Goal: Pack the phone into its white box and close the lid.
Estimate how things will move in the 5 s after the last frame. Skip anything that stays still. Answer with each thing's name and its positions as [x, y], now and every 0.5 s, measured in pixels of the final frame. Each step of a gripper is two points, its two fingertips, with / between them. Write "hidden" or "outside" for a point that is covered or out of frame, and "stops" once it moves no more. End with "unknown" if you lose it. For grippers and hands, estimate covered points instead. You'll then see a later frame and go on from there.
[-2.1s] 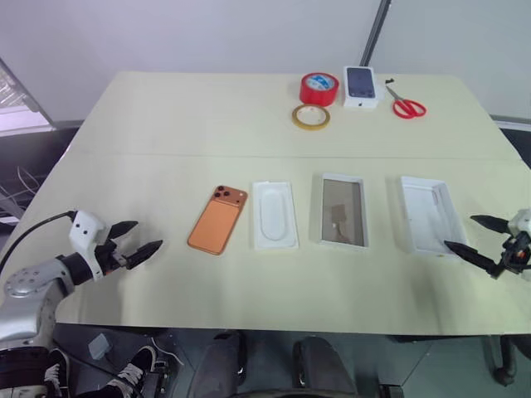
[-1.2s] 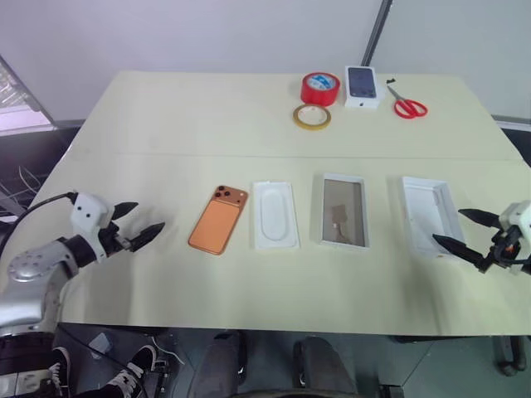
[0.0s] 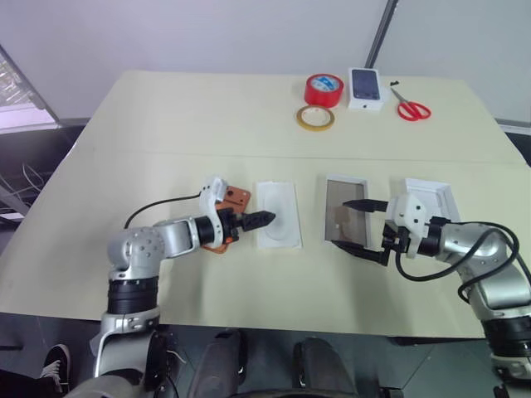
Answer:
white insert tray: [279, 215] [281, 215] [284, 212] [278, 202] [287, 193] [302, 200] [308, 212] [307, 214] [305, 220] [297, 222] [293, 222]
white box base with brown interior: [348, 213] [350, 214] [350, 214] [344, 215] [311, 222] [303, 221] [305, 221] [305, 222] [303, 223] [297, 224] [293, 224]
left gripper: [272, 215]/[275, 216] [272, 219]/[275, 218] [268, 218]/[270, 217] [263, 208]/[266, 208] [271, 201]/[274, 201] [286, 205]/[289, 204] [288, 204]/[296, 203] [244, 175]/[263, 181] [226, 180]/[245, 193] [219, 183]/[238, 195] [206, 196]/[221, 203]
right gripper: [342, 204]/[330, 240] [342, 202]/[329, 239] [341, 213]/[330, 243] [334, 242]/[330, 252] [301, 236]/[297, 267] [341, 230]/[332, 262] [348, 202]/[336, 226] [305, 211]/[303, 213] [292, 235]/[291, 237] [279, 221]/[279, 223] [271, 209]/[270, 212]

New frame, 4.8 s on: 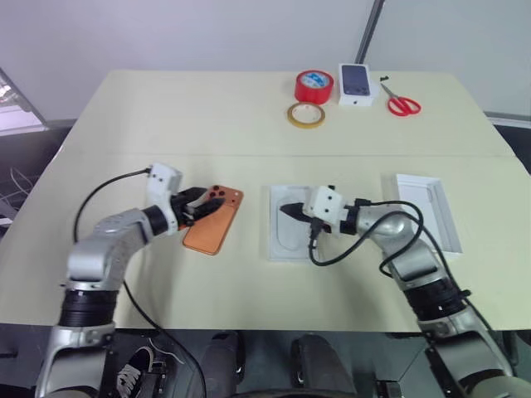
orange phone: [213, 220] [215, 220] [217, 220] [219, 219] [217, 217] [218, 217] [219, 217] [221, 214] [229, 212] [244, 211] [259, 210]
white insert tray: [293, 222] [293, 222] [291, 223] [290, 223] [290, 223] [290, 223] [290, 222] [290, 222] [287, 221] [280, 217] [272, 214]
white box base with brown interior: [293, 224] [293, 224] [291, 225] [290, 226] [290, 226] [290, 225] [290, 225] [290, 224] [287, 222] [280, 219] [272, 215]
left gripper: [207, 189]/[226, 199] [204, 206]/[213, 209] [207, 217]/[212, 215] [215, 216]/[223, 213] [224, 215]/[229, 212] [222, 218]/[226, 216] [222, 217]/[225, 215] [223, 214]/[227, 212] [232, 212]/[235, 210] [248, 209]/[251, 207] [263, 206]/[267, 204]
right gripper: [280, 206]/[280, 209] [256, 214]/[255, 217] [239, 217]/[238, 221] [237, 216]/[236, 220] [237, 215]/[236, 220] [247, 217]/[246, 228] [279, 227]/[277, 265] [284, 242]/[284, 269] [290, 245]/[290, 263] [303, 228]/[300, 250] [316, 212]/[310, 237]

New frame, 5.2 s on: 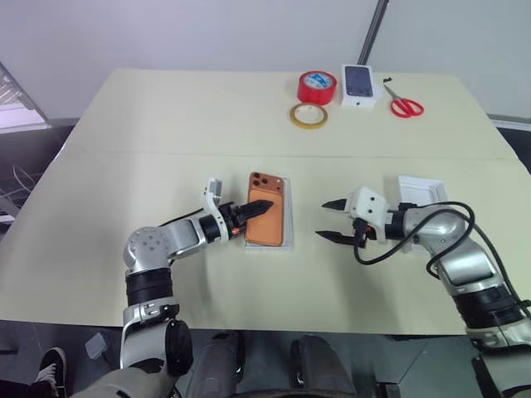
orange phone: [265, 209] [268, 210] [270, 212] [277, 214] [312, 220] [349, 227] stops
white insert tray: [269, 212] [270, 212] [270, 212] [277, 214] [312, 220] [349, 227] [352, 227] stops
white box base with brown interior: [269, 214] [270, 213] [270, 214] [277, 215] [312, 222] [349, 228] [352, 229] stops
white box lid with orange phone picture: [431, 217] [431, 217] [431, 217] [438, 221] [445, 225] [446, 226] [445, 224] [444, 223] [449, 225] [454, 225] [456, 225]
left gripper: [270, 205]/[274, 202] [262, 204]/[268, 198] [251, 204]/[256, 199] [241, 208]/[244, 206] [288, 215]/[291, 214] [317, 219]/[319, 218] [304, 211]/[306, 210] [292, 197]/[295, 196] [269, 183]/[277, 202] [255, 188]/[265, 223] [256, 193]/[262, 231]
right gripper: [321, 206]/[314, 231] [312, 204]/[306, 229] [307, 202]/[300, 227] [310, 214]/[309, 216] [336, 219]/[335, 222] [376, 224]/[375, 227] [388, 225]/[387, 228] [402, 229]/[401, 231] [418, 207]/[401, 222] [429, 198]/[401, 218] [437, 214]/[406, 227]

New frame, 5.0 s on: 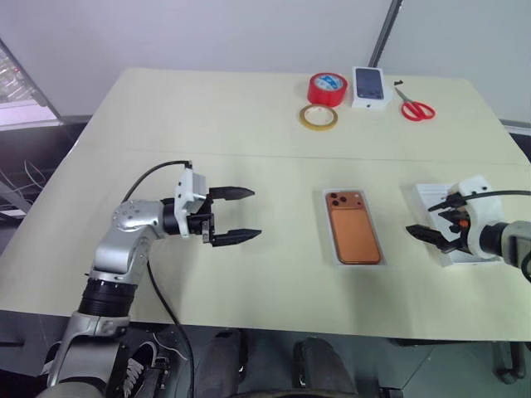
white box lid with orange phone picture: [456, 225] [454, 224] [449, 226] [394, 192] [334, 154] [312, 199] [314, 217] [335, 217] [350, 222] [355, 225] [361, 225]
left gripper: [256, 193]/[262, 231] [260, 195]/[267, 235] [265, 192]/[274, 232] [265, 189]/[275, 227] [264, 185]/[276, 221] [270, 194]/[277, 210] [293, 208]/[295, 211] [322, 212]/[324, 215] [325, 213]/[326, 215] [323, 215]/[325, 217] [331, 219]/[332, 221]
right gripper: [437, 214]/[406, 227] [431, 226]/[407, 235] [423, 233]/[419, 235] [381, 202]/[378, 202] [329, 164]/[325, 162] [309, 209]/[306, 205] [311, 218]/[308, 215] [355, 201]/[352, 198] [383, 192]/[380, 193] [383, 196]/[381, 199] [383, 204]/[381, 207]

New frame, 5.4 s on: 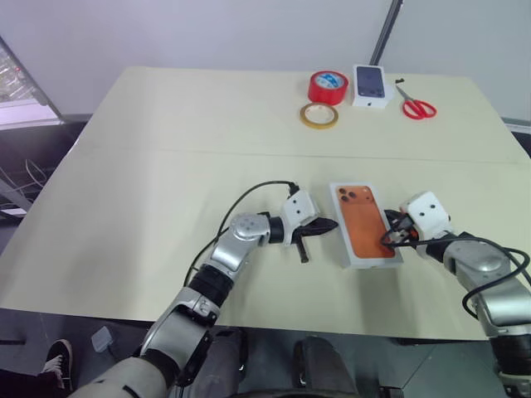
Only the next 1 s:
left gripper: [337, 223]/[339, 225] [337, 204]/[339, 206] [356, 223]/[358, 225]
right gripper: [383, 211]/[382, 213] [385, 202]/[383, 205] [364, 219]/[363, 221]

